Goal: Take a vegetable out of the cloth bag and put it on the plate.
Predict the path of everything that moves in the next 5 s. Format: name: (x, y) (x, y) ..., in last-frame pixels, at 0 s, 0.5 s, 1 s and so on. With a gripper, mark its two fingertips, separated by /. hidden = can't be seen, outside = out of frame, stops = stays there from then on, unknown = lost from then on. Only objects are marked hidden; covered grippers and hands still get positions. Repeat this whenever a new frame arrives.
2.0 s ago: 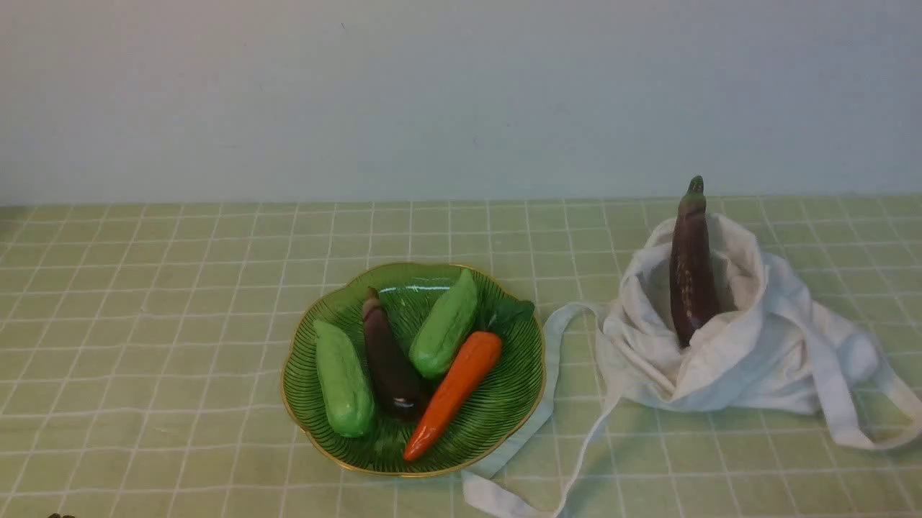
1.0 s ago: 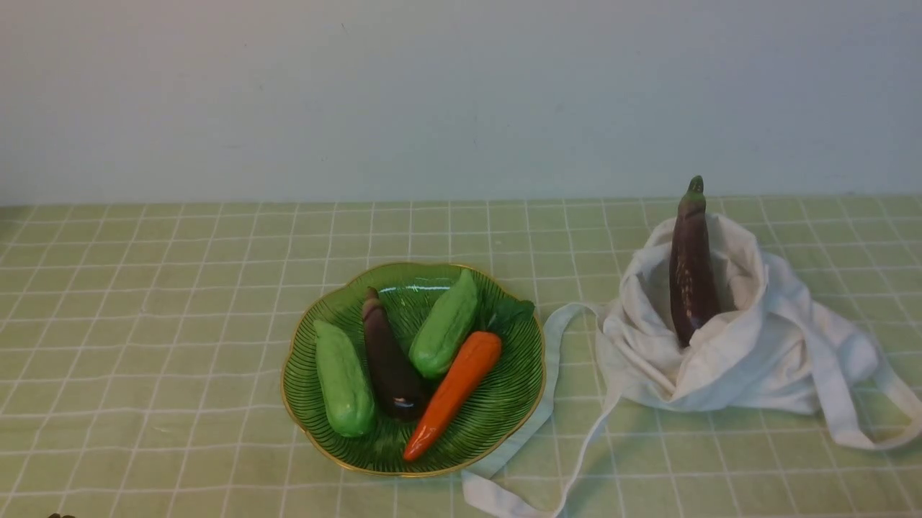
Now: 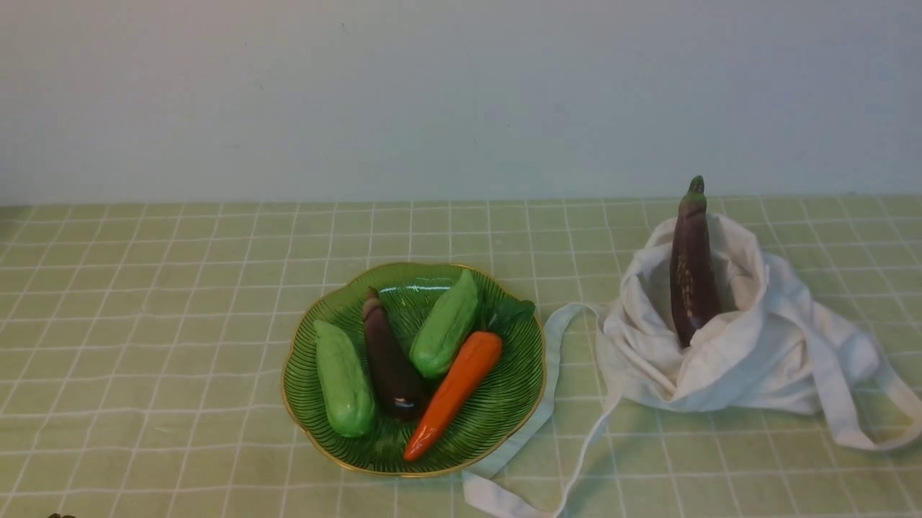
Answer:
long purple eggplant with green stem: (693, 269) (693, 269) (693, 269) (694, 270) (701, 272) (676, 223) (507, 252) (407, 322) (419, 348) (424, 358) (424, 358)
robot's right gripper: outside outside (810, 245)/(811, 245) (697, 231)/(722, 229) (670, 271)/(714, 268) (676, 173)/(714, 173) (469, 266)/(503, 263) (373, 323)/(405, 314) (373, 327)/(423, 304) (553, 92)/(576, 84) outside

